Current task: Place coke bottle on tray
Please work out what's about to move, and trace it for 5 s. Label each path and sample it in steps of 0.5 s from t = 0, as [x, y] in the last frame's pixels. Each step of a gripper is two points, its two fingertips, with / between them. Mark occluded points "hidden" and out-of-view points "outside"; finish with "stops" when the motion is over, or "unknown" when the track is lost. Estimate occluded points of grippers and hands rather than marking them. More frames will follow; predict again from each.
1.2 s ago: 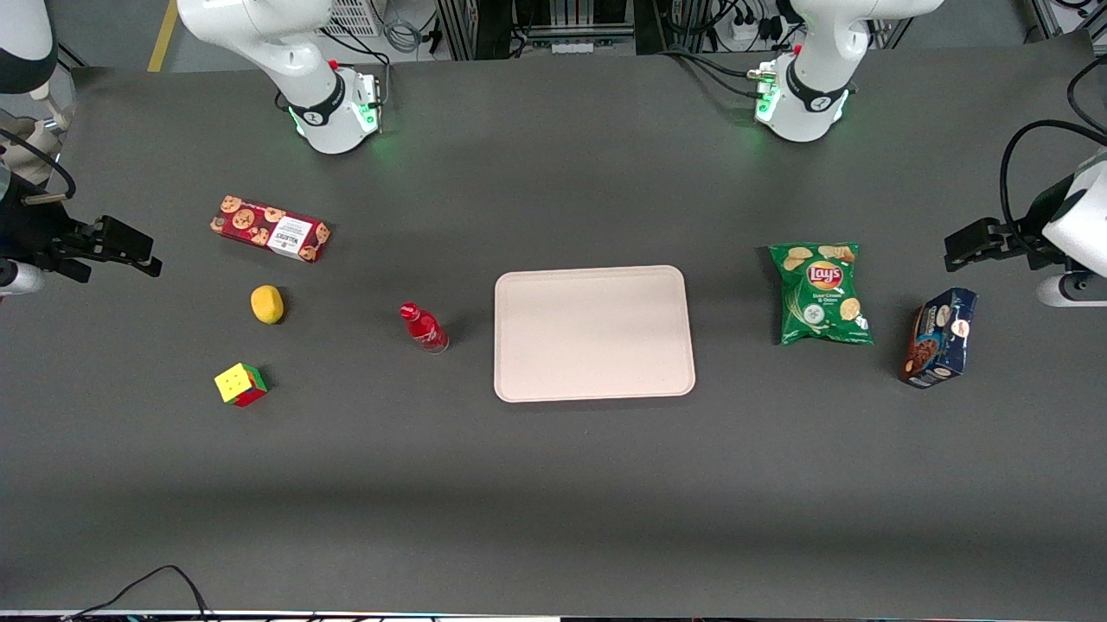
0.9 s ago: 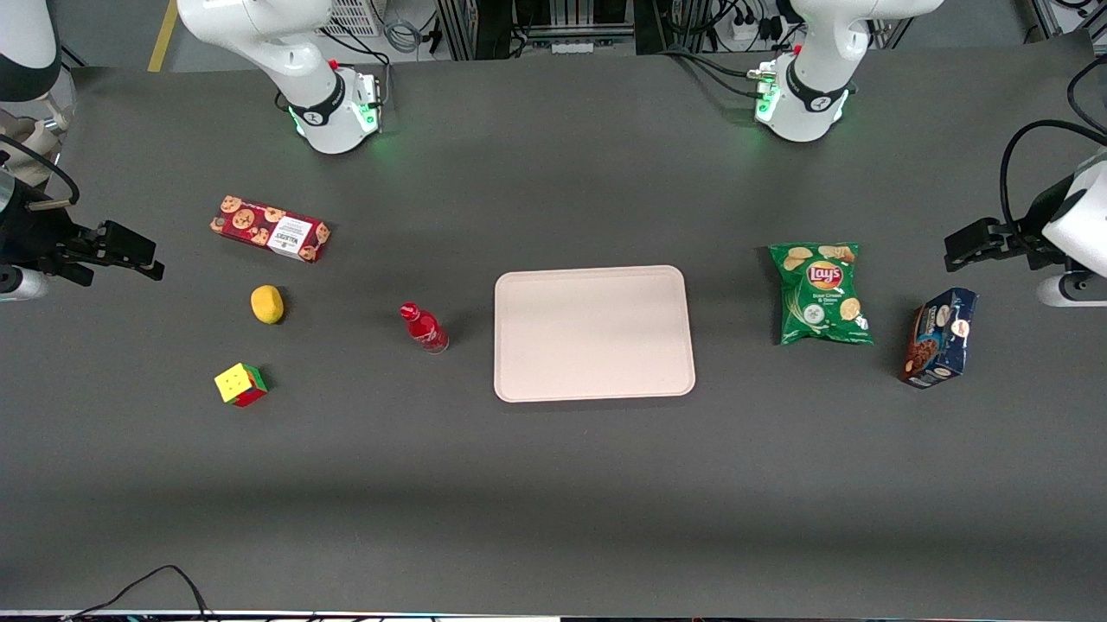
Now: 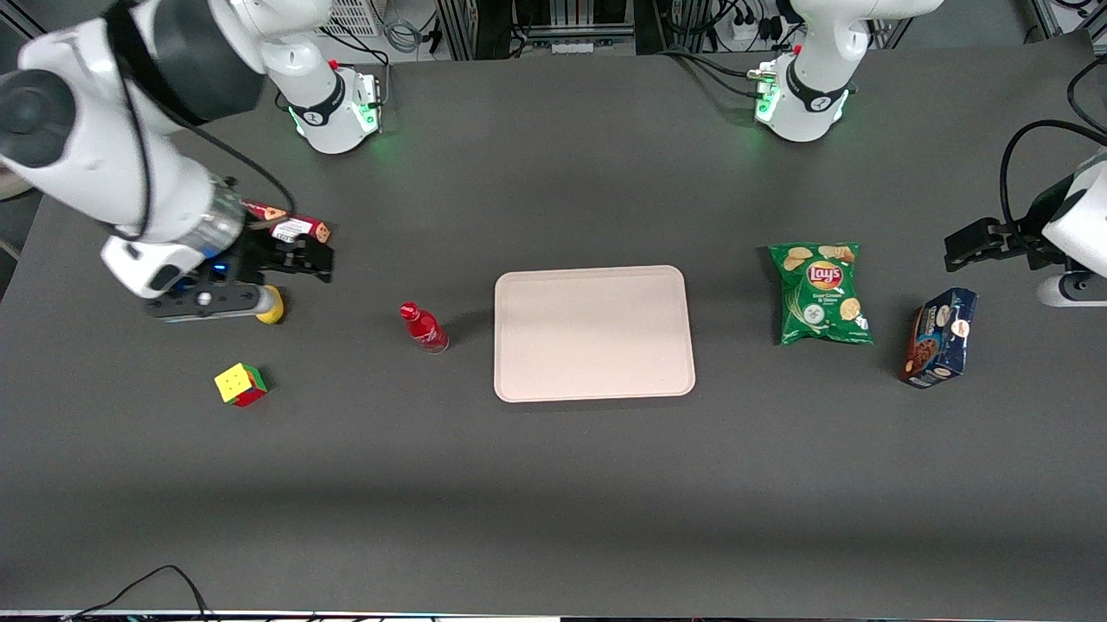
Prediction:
red coke bottle: [424, 327] [424, 327] [424, 327] [424, 327] [424, 327] [424, 327] [424, 327] [424, 327] [392, 297] [435, 273] [497, 295]
gripper: [265, 283]/[327, 277] [359, 298]/[414, 293] [374, 308]/[424, 303] [381, 320]/[430, 314] [388, 321]/[432, 315] [394, 320]/[433, 315] [407, 319]/[426, 317] [403, 316]/[421, 314] [362, 280]/[384, 277] [398, 246]/[422, 244] [497, 268]/[519, 267]

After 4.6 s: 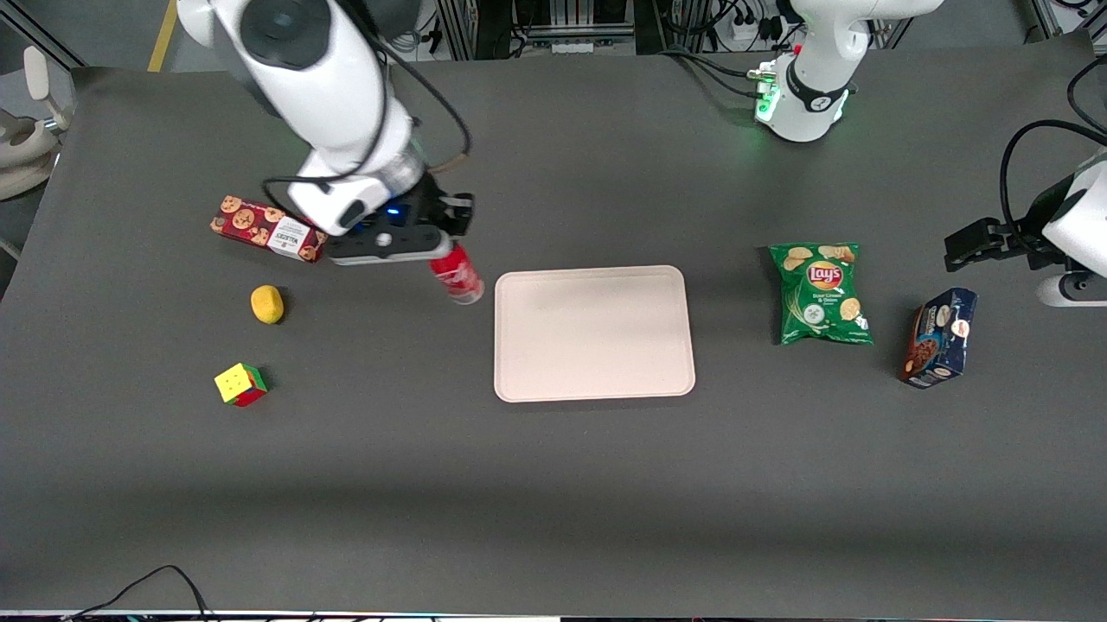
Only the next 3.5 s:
red coke bottle: [451, 268] [514, 305] [521, 319] [522, 327] stops
gripper: [428, 245]/[451, 244] [503, 284]/[524, 284] [521, 314]/[540, 313] [516, 319]/[535, 319] [515, 320]/[533, 320] [500, 321]/[545, 321] [396, 329]/[454, 336] [193, 300]/[254, 301]

